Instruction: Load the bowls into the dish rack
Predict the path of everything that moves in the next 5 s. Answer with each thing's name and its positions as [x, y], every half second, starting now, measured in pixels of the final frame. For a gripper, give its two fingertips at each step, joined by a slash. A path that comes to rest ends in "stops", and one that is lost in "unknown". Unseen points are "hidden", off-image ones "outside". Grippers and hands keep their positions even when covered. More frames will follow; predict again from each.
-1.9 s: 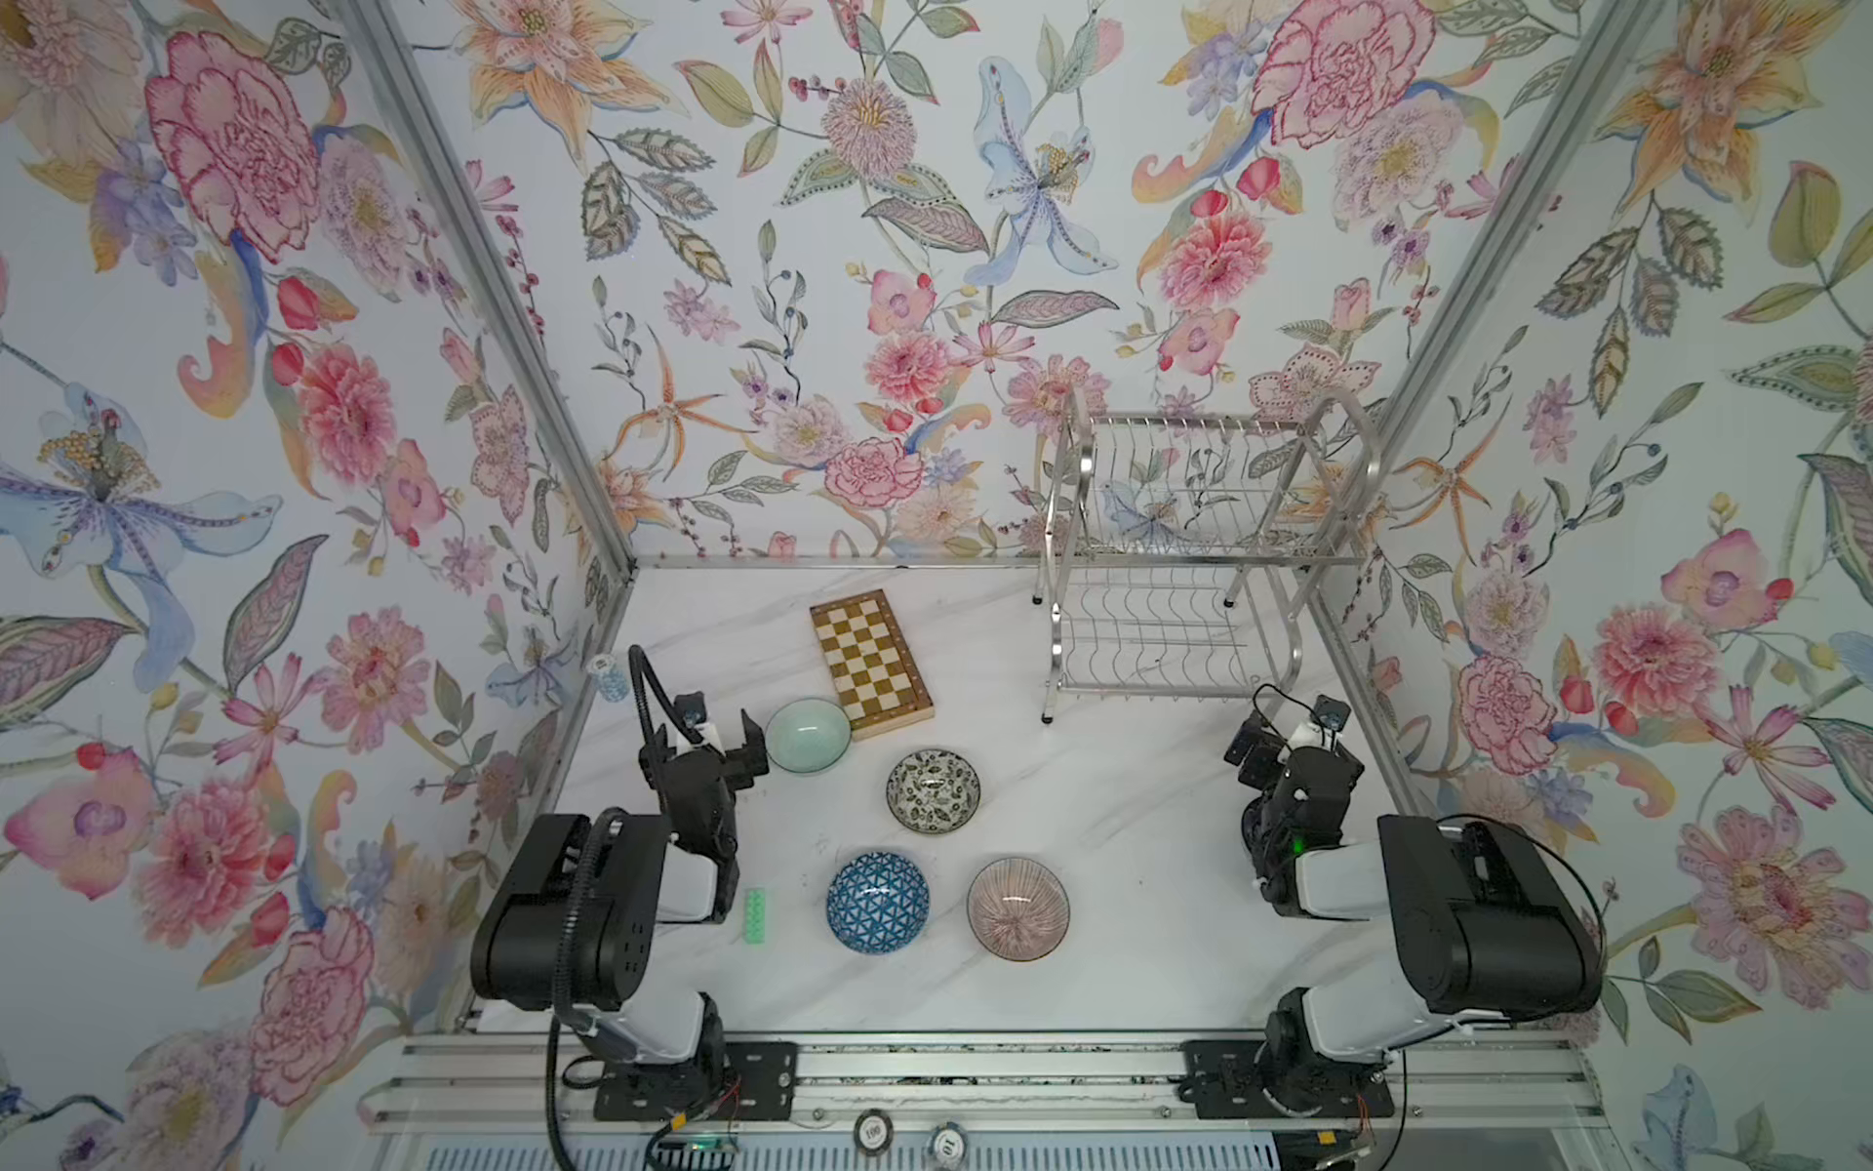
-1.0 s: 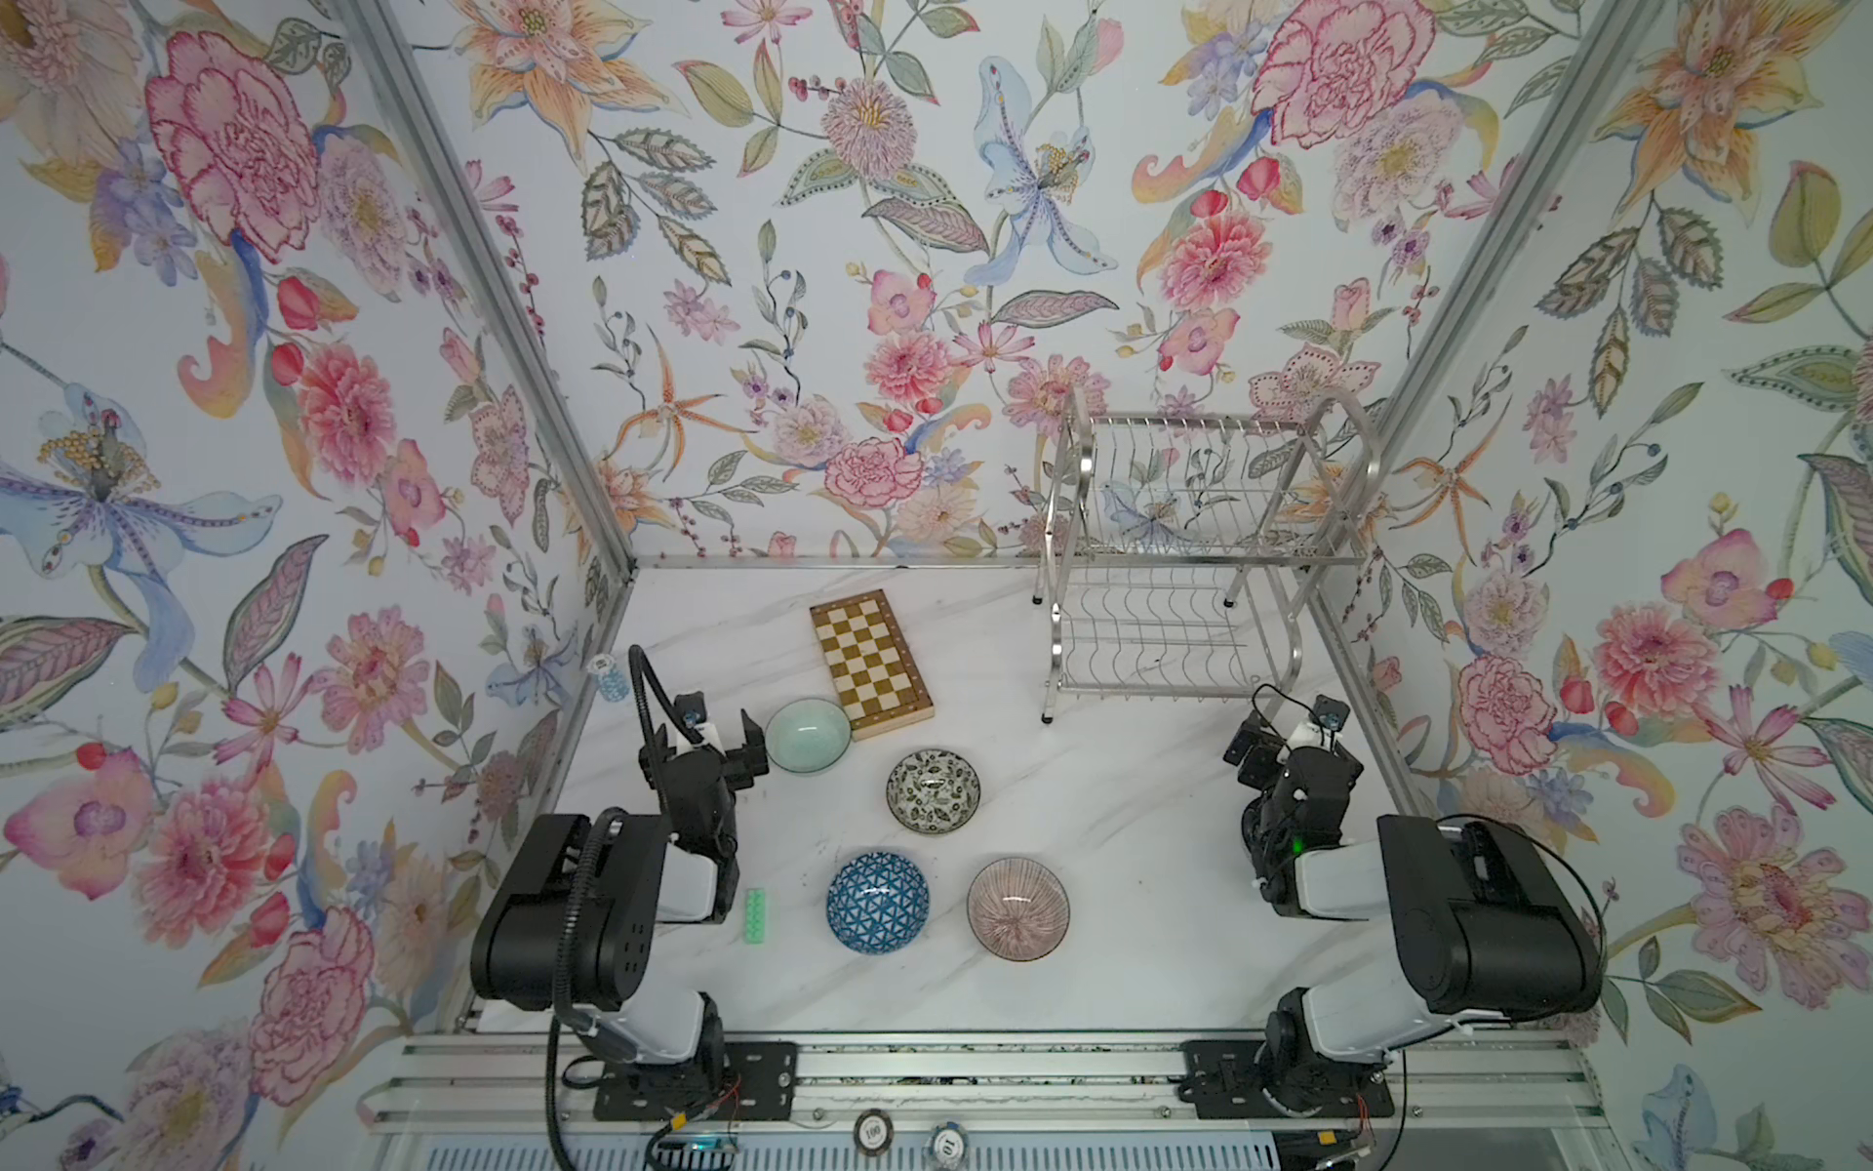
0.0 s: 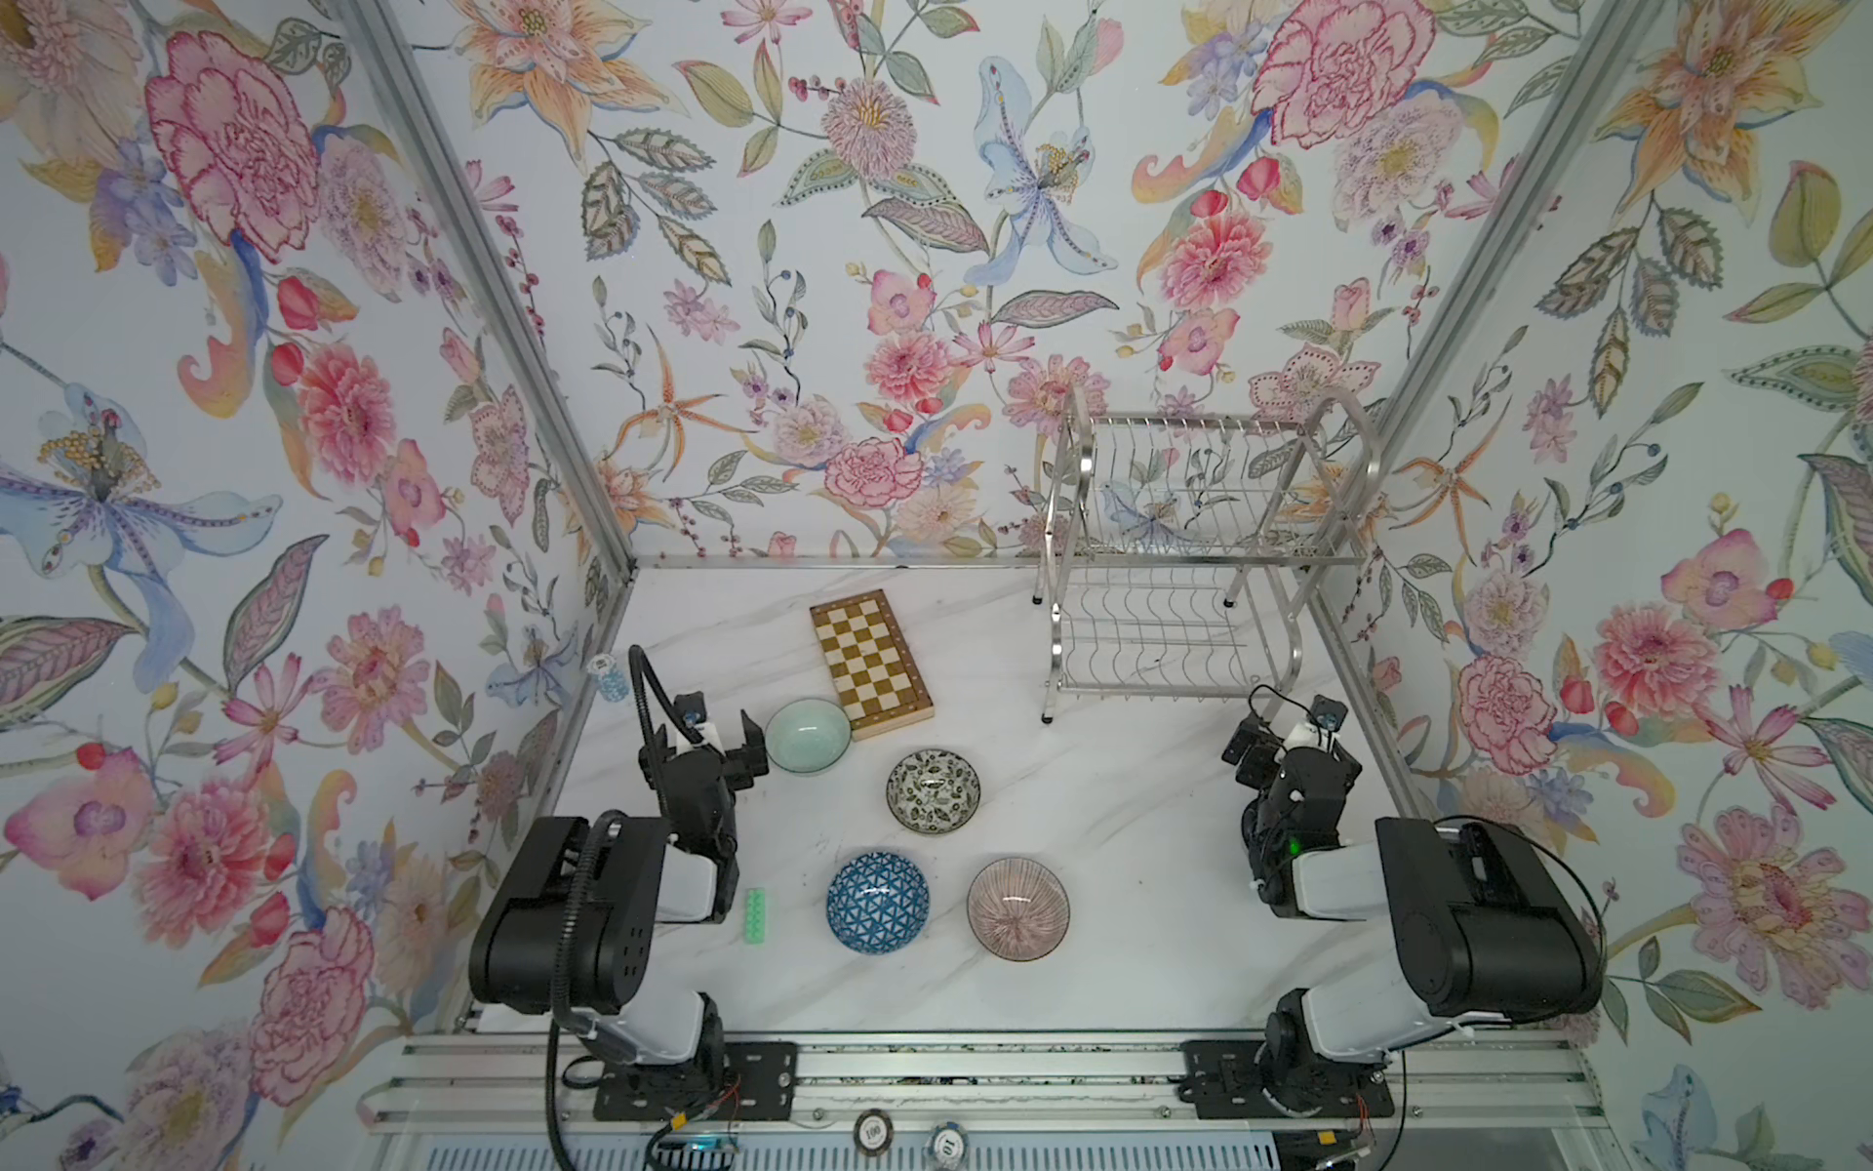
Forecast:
two-tier metal dish rack: [1188, 556] [1188, 556] [1188, 556] [1188, 556] [1188, 556] [1188, 556] [1188, 556] [1188, 556] [1174, 559] [1133, 571] [1122, 575]
robot's left gripper: [666, 728]/[742, 715] [649, 710]/[727, 693] [700, 648]/[781, 642] [778, 646]/[851, 651] [816, 658]/[886, 664] [801, 652]/[873, 653] stops
robot's right gripper: [1253, 714]/[1327, 742] [1265, 707]/[1341, 737] [1294, 709]/[1369, 748] [1299, 694]/[1369, 732] [1230, 683]/[1291, 700] [1051, 691]/[1109, 677] [1024, 656]/[1074, 648] [1027, 648]/[1058, 645] [1024, 648]/[1038, 646] [989, 668]/[1001, 666] [968, 682]/[980, 679]

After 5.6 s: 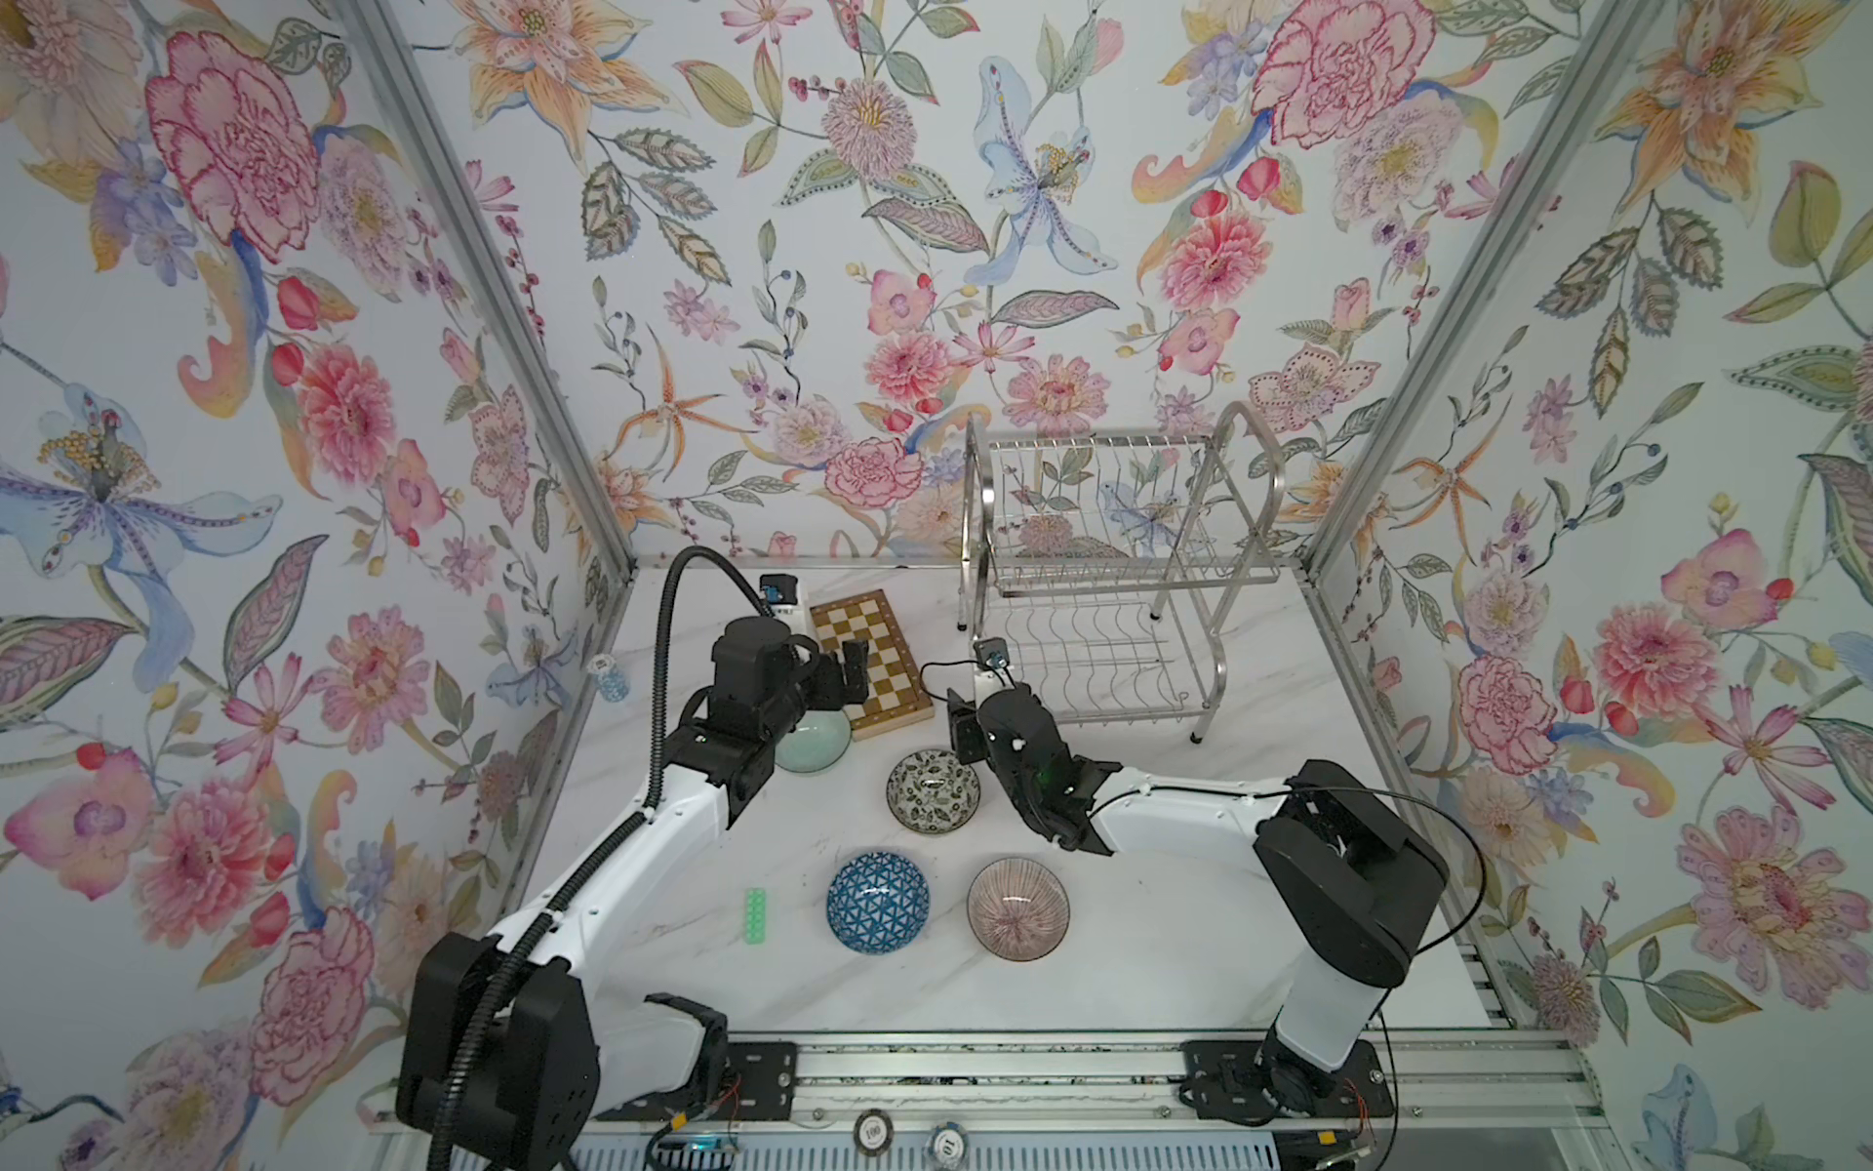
robot's left gripper: [791, 643]/[865, 643] [788, 643]/[863, 643] [786, 663]/[860, 653] [775, 709]/[850, 698] stops
robot's right gripper: [950, 691]/[992, 681] [956, 724]/[1017, 696] [969, 787]/[1016, 735] [979, 843]/[1006, 781] [997, 905]/[1015, 836] [969, 862]/[983, 798] [939, 848]/[943, 791] [930, 856]/[928, 809] [931, 849]/[929, 817] stops

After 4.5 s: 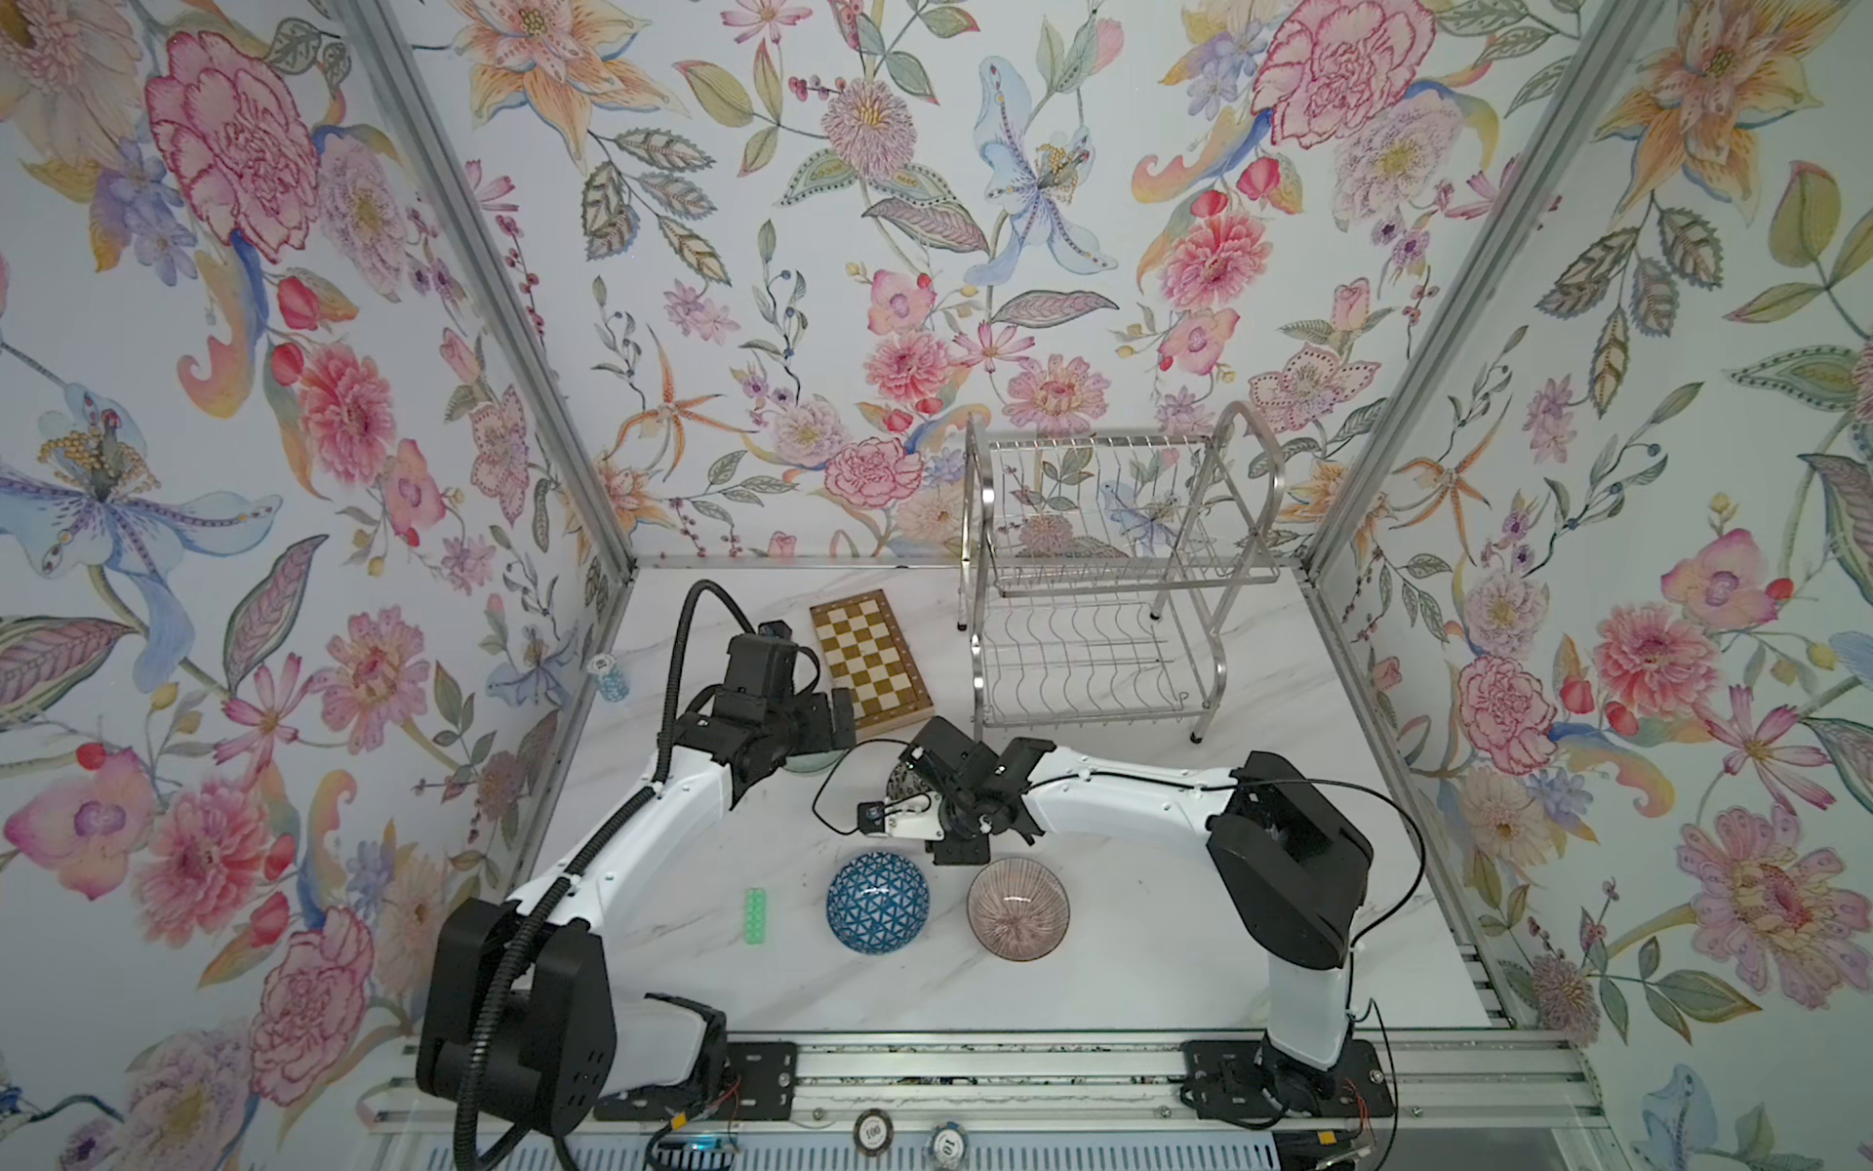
black-and-white patterned bowl with pink outside: [934, 790] [934, 790] [940, 784] [949, 775] [964, 765] [982, 751] [998, 731] [1019, 707] [1044, 684] [1051, 671] [1053, 661]
robot's right gripper: [933, 844]/[932, 823] [932, 839]/[932, 828] [934, 834]/[934, 827] [942, 824]/[942, 820] [945, 813]/[946, 809] [958, 799]/[959, 795] [971, 770]/[973, 767] [982, 733]/[984, 731] [1027, 693]/[1029, 692] [1037, 672]/[1038, 672] [1049, 650]/[1049, 651]

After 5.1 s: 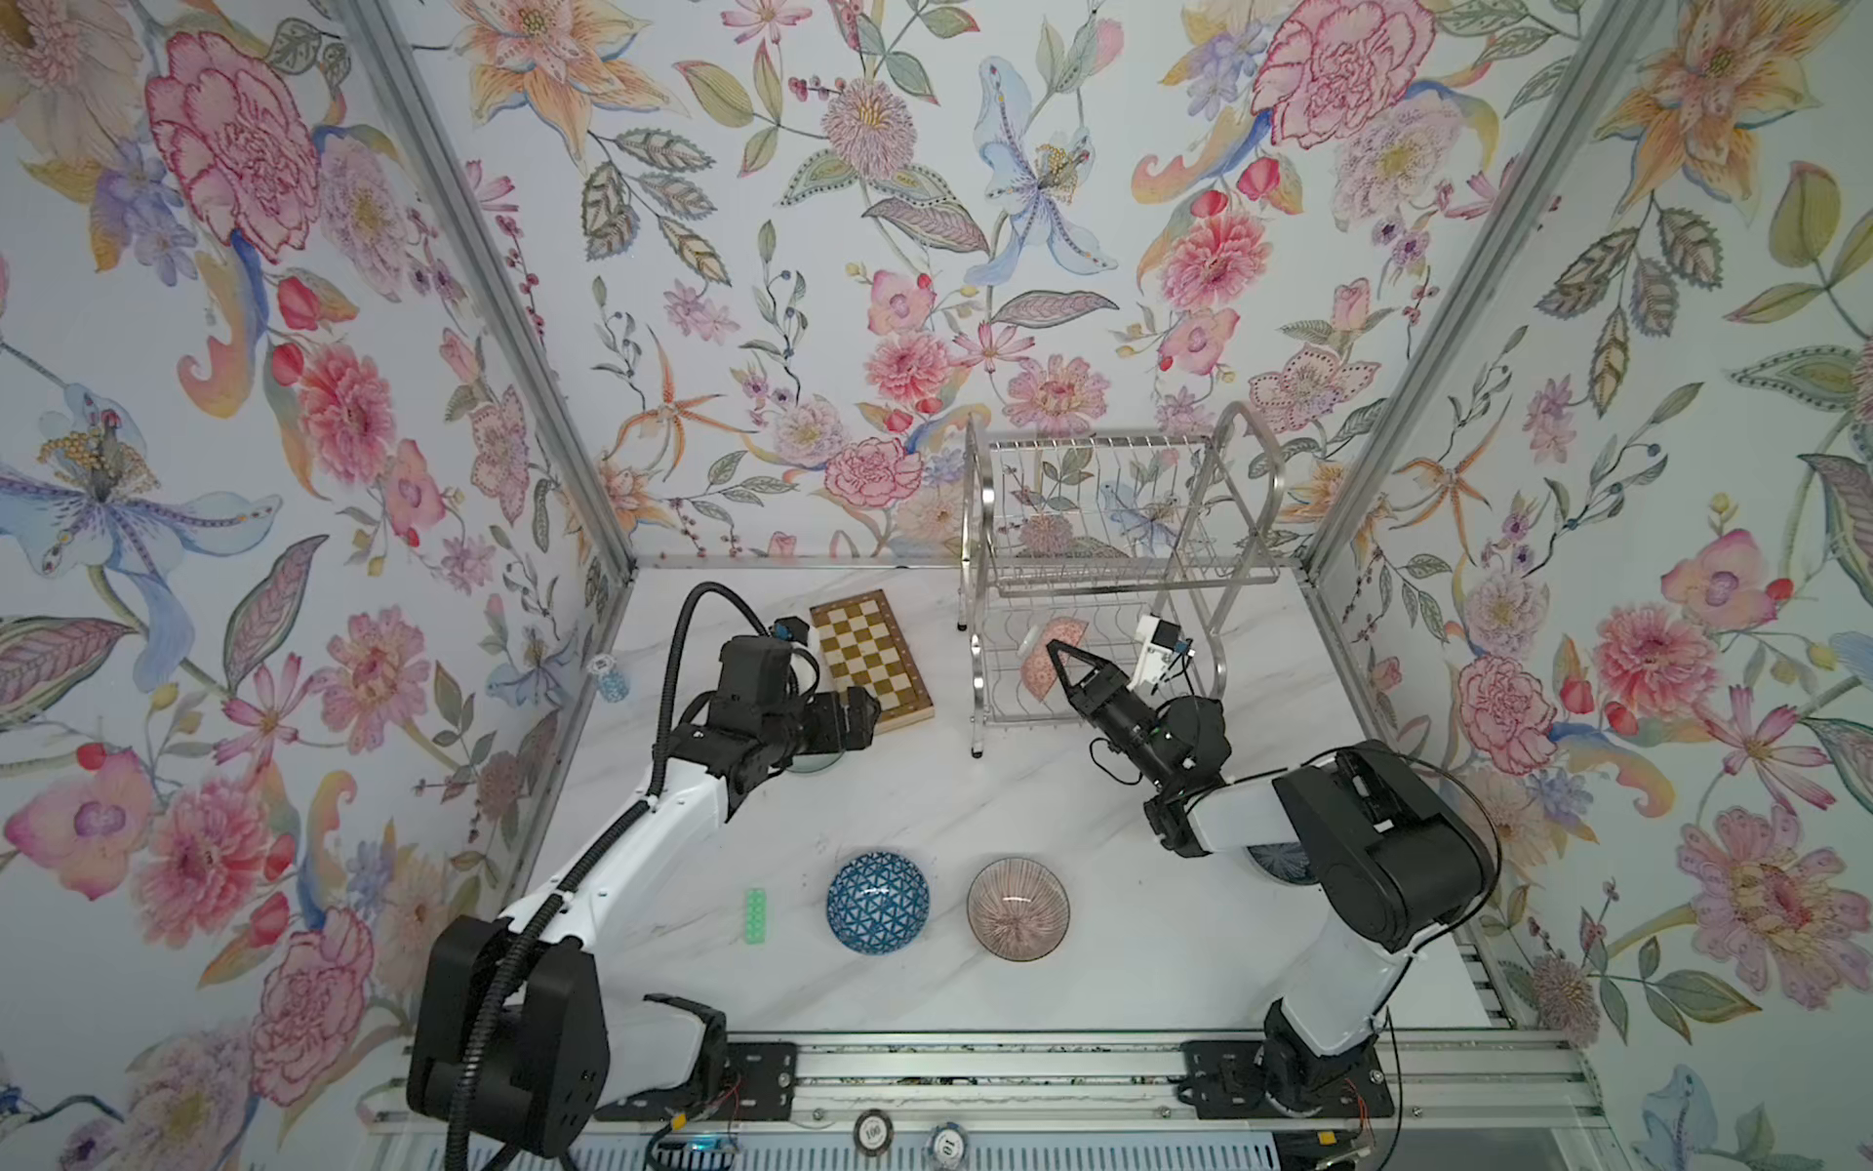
black-and-white patterned bowl with pink outside: [1054, 659] [1048, 636] [1027, 629] [1023, 626] [1018, 623] [1013, 620] stops
robot's left gripper: [810, 712]/[877, 707] [810, 713]/[877, 708] [814, 713]/[881, 710] [824, 716]/[889, 715] [839, 717]/[903, 721] [846, 723]/[911, 730] stops
robot's right gripper: [1052, 644]/[1052, 645] [1051, 614]/[1051, 615] [1030, 602]/[1030, 604] [1019, 599]/[1019, 601] [1007, 605]/[1008, 607] [1009, 594]/[1009, 595] stops

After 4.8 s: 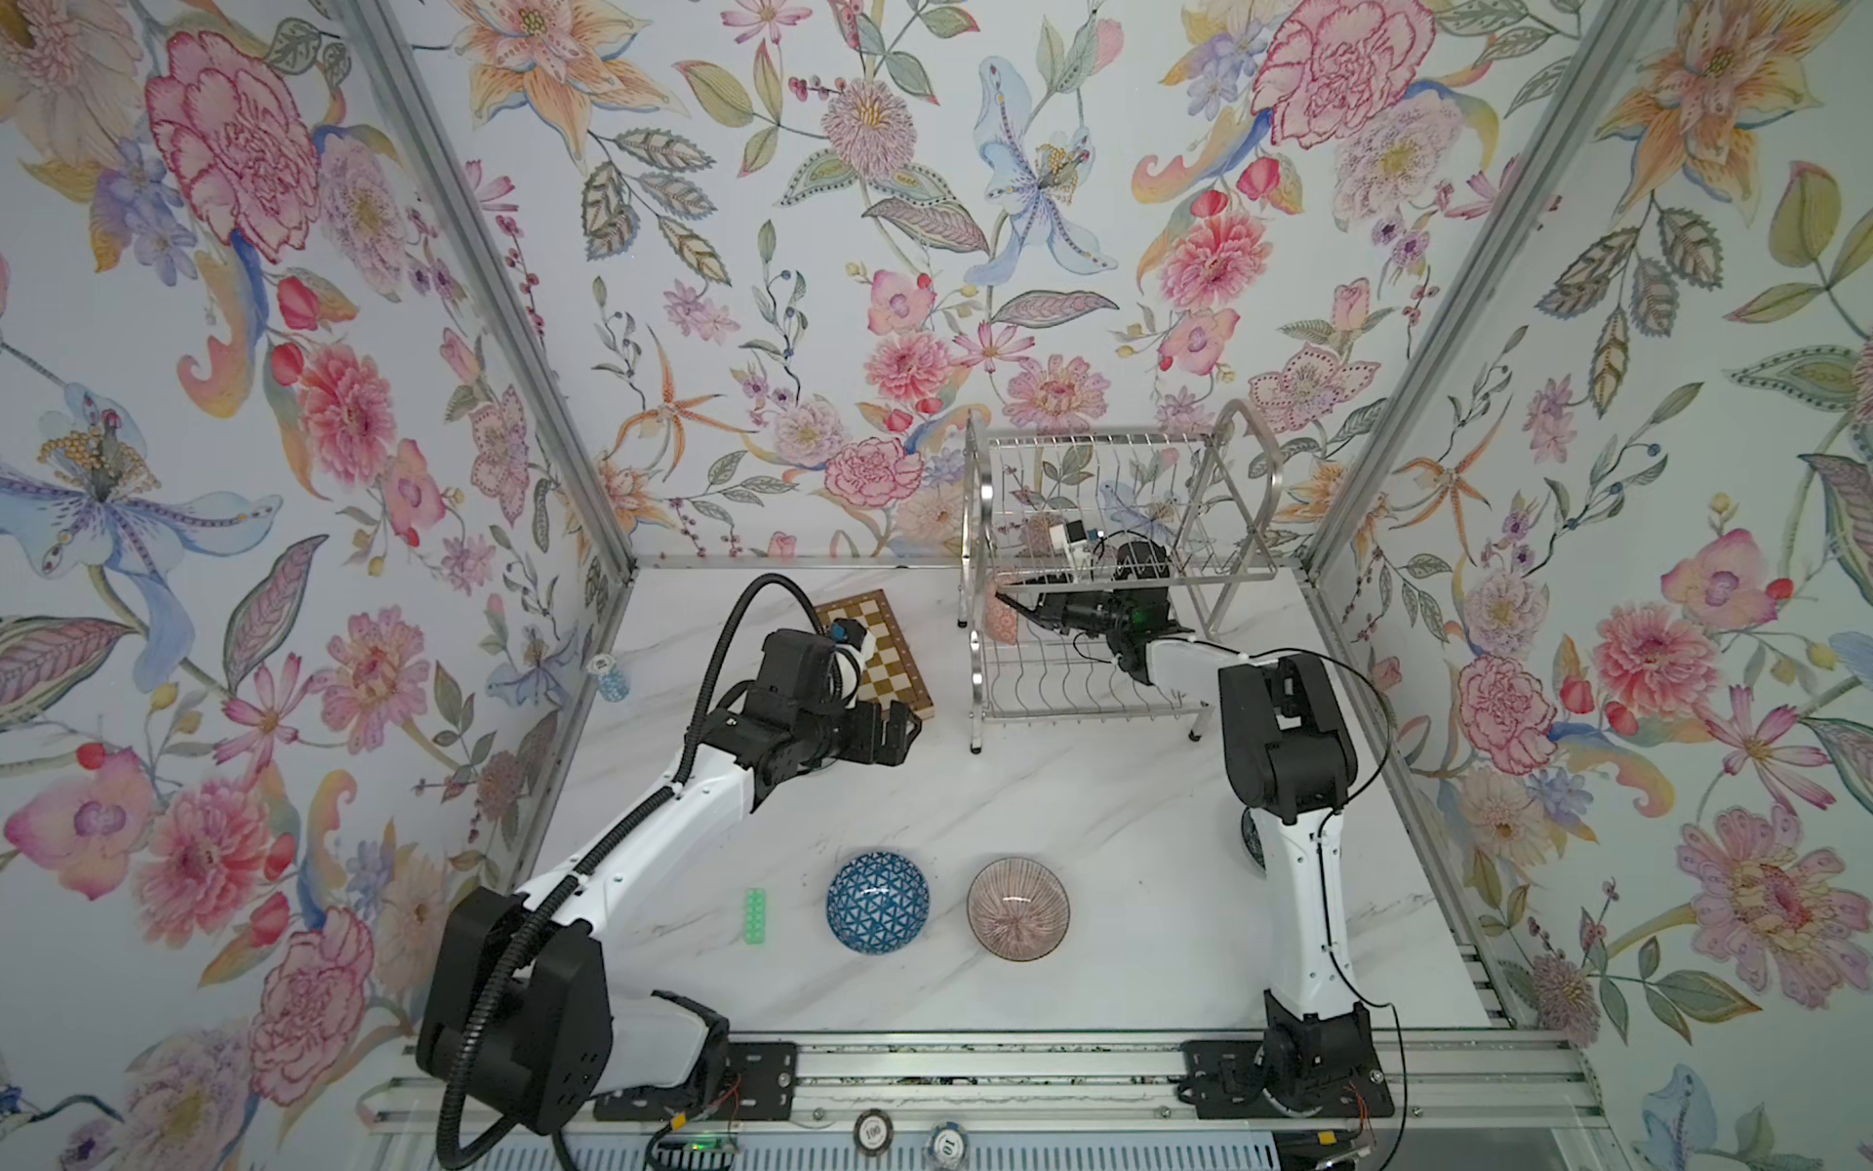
pink striped bowl: [1018, 908] [1018, 908] [1018, 908] [1018, 908] [1018, 908] [1018, 908] [1018, 908] [1018, 908] [1018, 908] [1025, 864] [1027, 846]
robot's right gripper: [998, 593]/[998, 593] [996, 595]/[1000, 601] [1011, 584]/[1017, 595] [1039, 607]/[1045, 620] [1035, 632]/[1046, 640] [1020, 678]/[1039, 682] [1007, 778]/[1036, 769] [1008, 852]/[1039, 832] [1015, 875]/[1046, 851] [1054, 829]/[1090, 812] [1059, 812]/[1096, 795]

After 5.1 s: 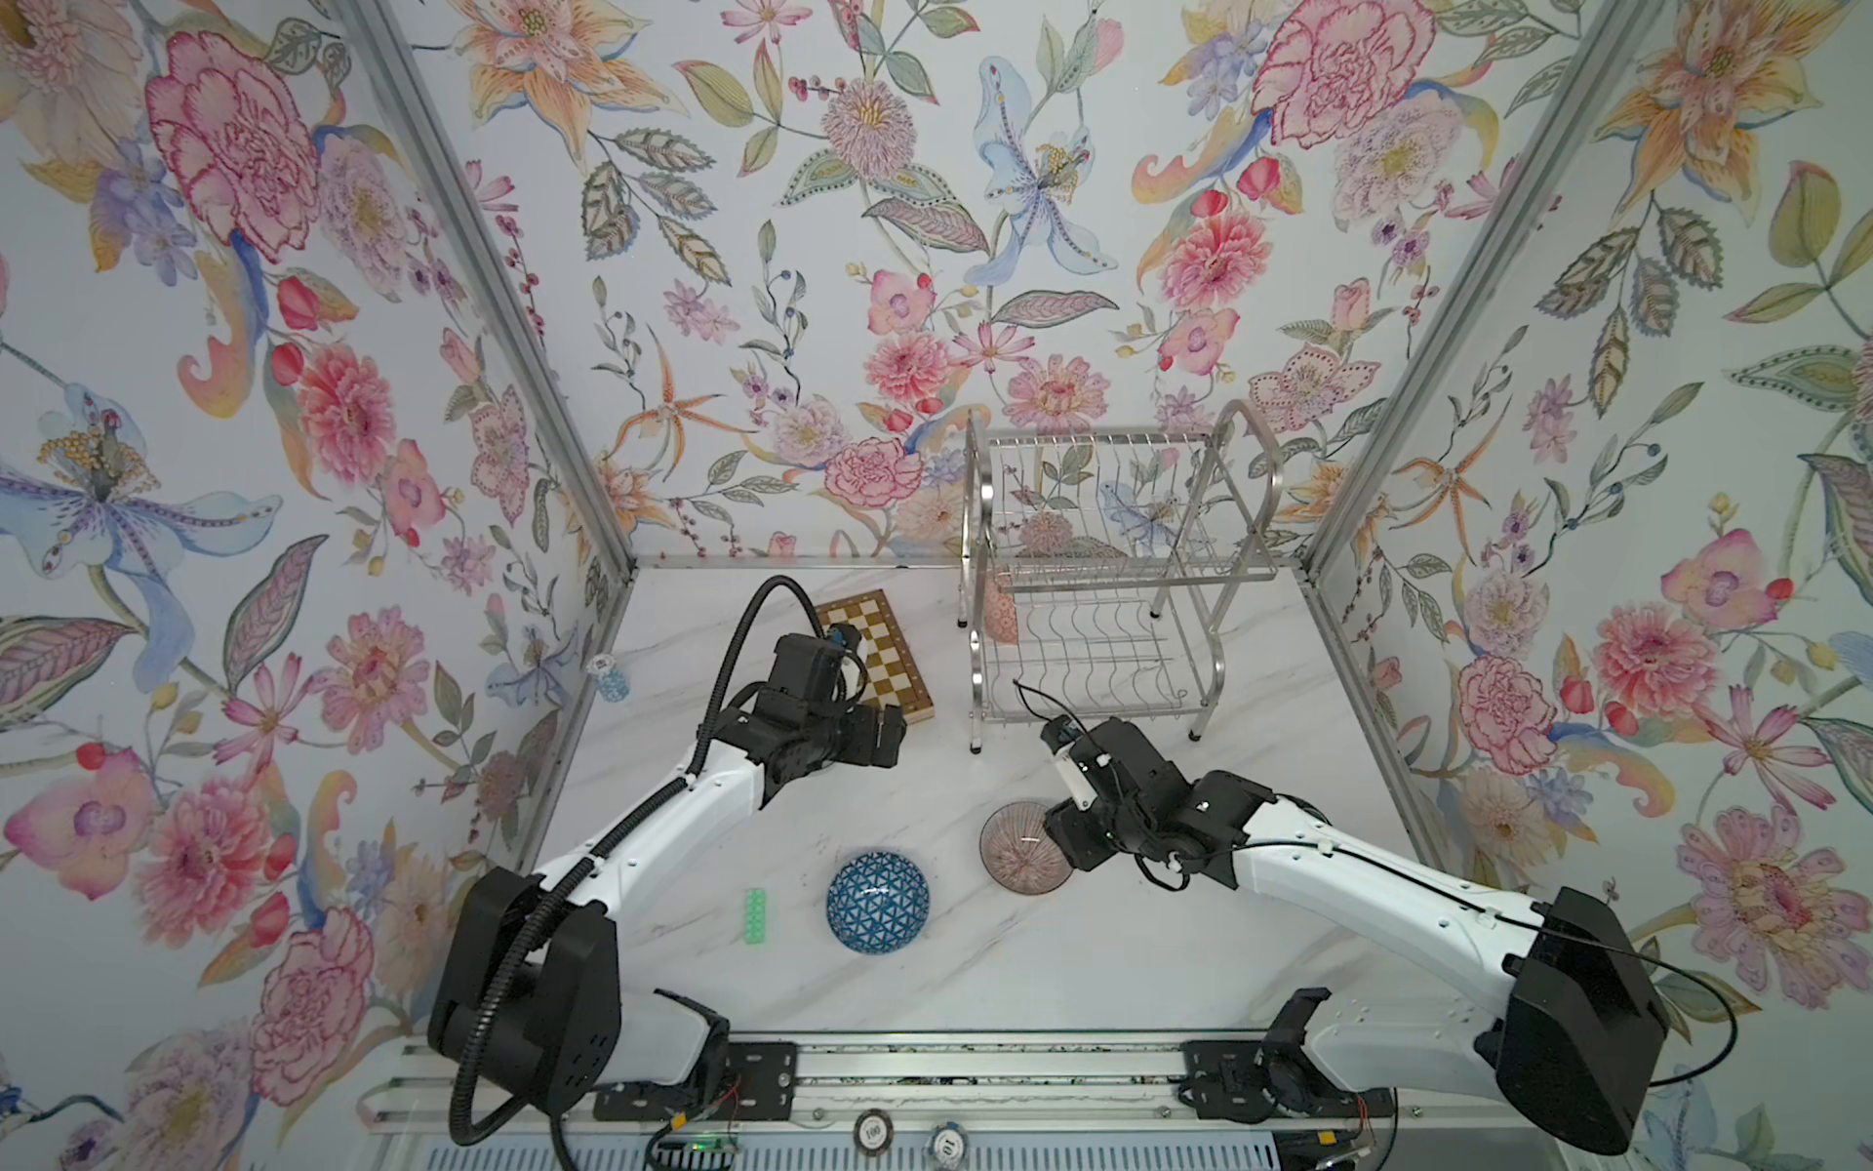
pink striped bowl: [1027, 846] [1027, 846] [1027, 846] hidden hidden hidden hidden hidden hidden [1095, 739] [1100, 714]
robot's right gripper: [1046, 828]/[1081, 807] [1008, 894]/[1030, 855] [995, 898]/[1012, 863] [1000, 899]/[1013, 873] [1003, 902]/[1013, 881] [1008, 895]/[1015, 882] [1013, 883]/[1015, 879] [1012, 854]/[1015, 851] [1029, 820]/[1031, 817] [1063, 753]/[1066, 752] [1081, 691]/[1083, 691]

